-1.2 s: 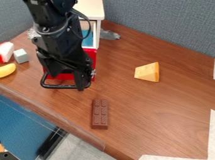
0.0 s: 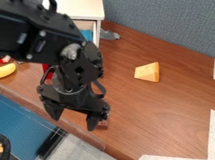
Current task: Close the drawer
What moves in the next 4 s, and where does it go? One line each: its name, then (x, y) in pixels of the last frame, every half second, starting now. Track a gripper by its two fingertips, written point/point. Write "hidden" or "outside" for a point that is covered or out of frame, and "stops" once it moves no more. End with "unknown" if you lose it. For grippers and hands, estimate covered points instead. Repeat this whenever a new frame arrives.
red-fronted drawer: (69, 54) (69, 54) (69, 54) (68, 52) (68, 46) (70, 40) (71, 36) (71, 35) (72, 34)
black gripper: (56, 120)/(91, 130) (48, 118)/(80, 125) (45, 114)/(74, 119) (48, 106)/(75, 109) (48, 94)/(74, 96) (49, 82)/(74, 83) (49, 73)/(73, 74) (48, 68)/(72, 70) (48, 70)/(73, 72)

